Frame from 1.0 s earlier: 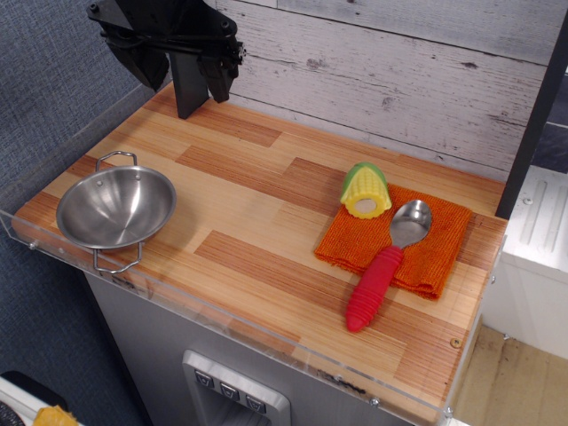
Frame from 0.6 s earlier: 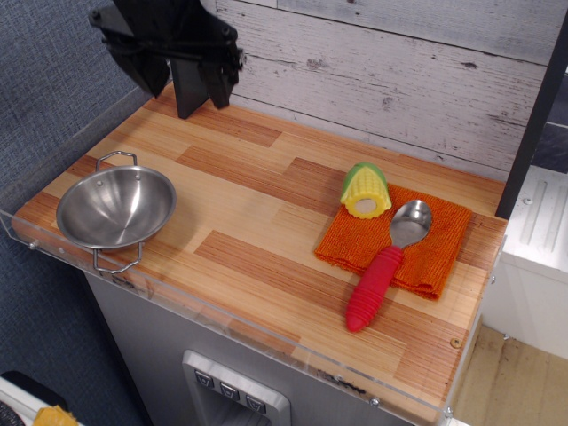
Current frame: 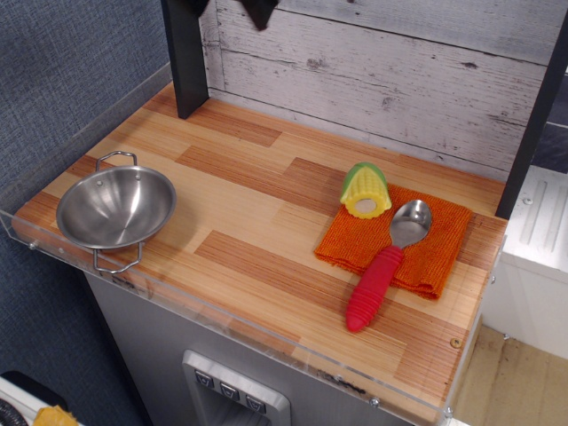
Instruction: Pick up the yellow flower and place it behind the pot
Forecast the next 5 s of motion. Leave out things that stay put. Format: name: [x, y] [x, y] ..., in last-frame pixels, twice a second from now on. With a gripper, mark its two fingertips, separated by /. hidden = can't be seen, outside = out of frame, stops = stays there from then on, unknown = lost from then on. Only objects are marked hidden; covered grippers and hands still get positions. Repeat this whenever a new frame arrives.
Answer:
yellow toy corn: [366, 190] [366, 190] [366, 190] [366, 190] [366, 191] [363, 191] [343, 185] [344, 185] [345, 149] [303, 105] [260, 61]
black robot gripper: [198, 16]/[261, 29] [274, 53]/[330, 63] [293, 102]/[351, 106] [312, 130]/[377, 127] [337, 164]/[406, 160] [345, 201]/[410, 199] [317, 215]/[380, 211] [321, 214]/[371, 213] [321, 178]/[369, 179] [280, 134]/[327, 135] [238, 90]/[285, 90]

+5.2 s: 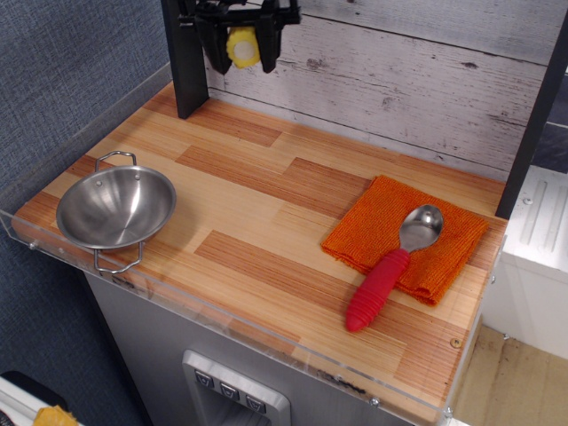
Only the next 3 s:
yellow toy corn: [243, 43] [233, 86] [227, 119] [228, 135] [231, 142] [237, 145] [240, 145]
black robot gripper: [222, 73]/[268, 72] [213, 112]/[255, 112] [208, 144]/[248, 145] [205, 158]/[248, 160] [202, 162]/[252, 164] [206, 133]/[260, 135] [232, 76]/[289, 81]

